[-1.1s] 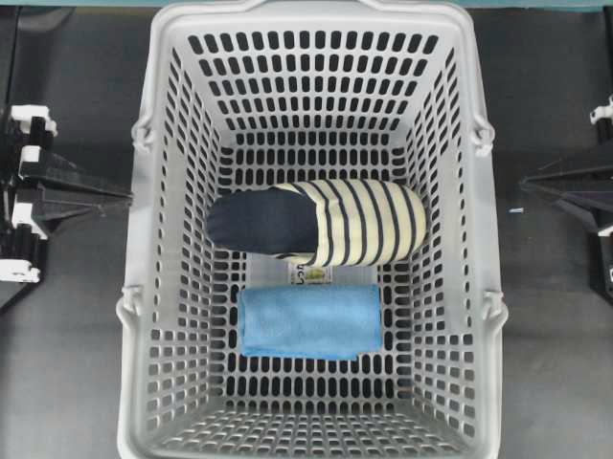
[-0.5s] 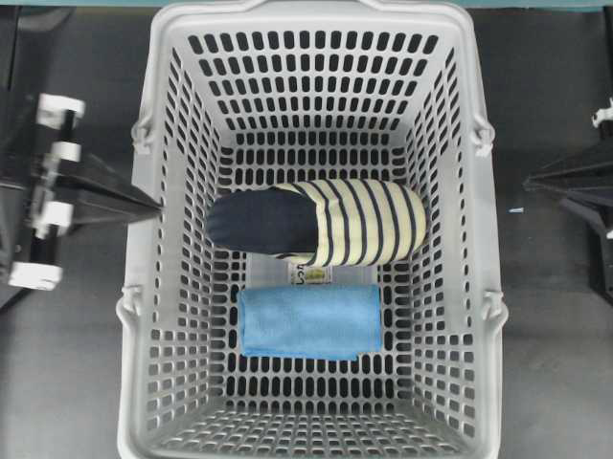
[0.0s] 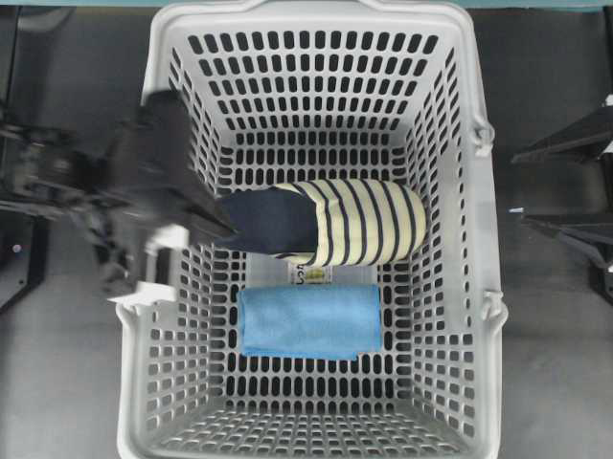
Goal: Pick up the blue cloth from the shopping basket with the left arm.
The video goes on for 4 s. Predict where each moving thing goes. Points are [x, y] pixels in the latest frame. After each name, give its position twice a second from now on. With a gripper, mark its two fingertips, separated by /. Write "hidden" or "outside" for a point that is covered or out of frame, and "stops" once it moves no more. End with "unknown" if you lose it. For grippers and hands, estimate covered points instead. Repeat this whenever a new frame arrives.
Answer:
blue cloth: [309, 321] [309, 321] [309, 321] [310, 321] [305, 320] [299, 315] [305, 306] [293, 292] [275, 283]
robot's left gripper: [259, 221]/[258, 235] [339, 238]/[331, 318] [352, 289]/[341, 361] [336, 295]/[331, 361] [327, 319]/[326, 338] [338, 306]/[336, 329] [357, 281]/[352, 308] [333, 275]/[329, 301] [315, 260]/[310, 286]

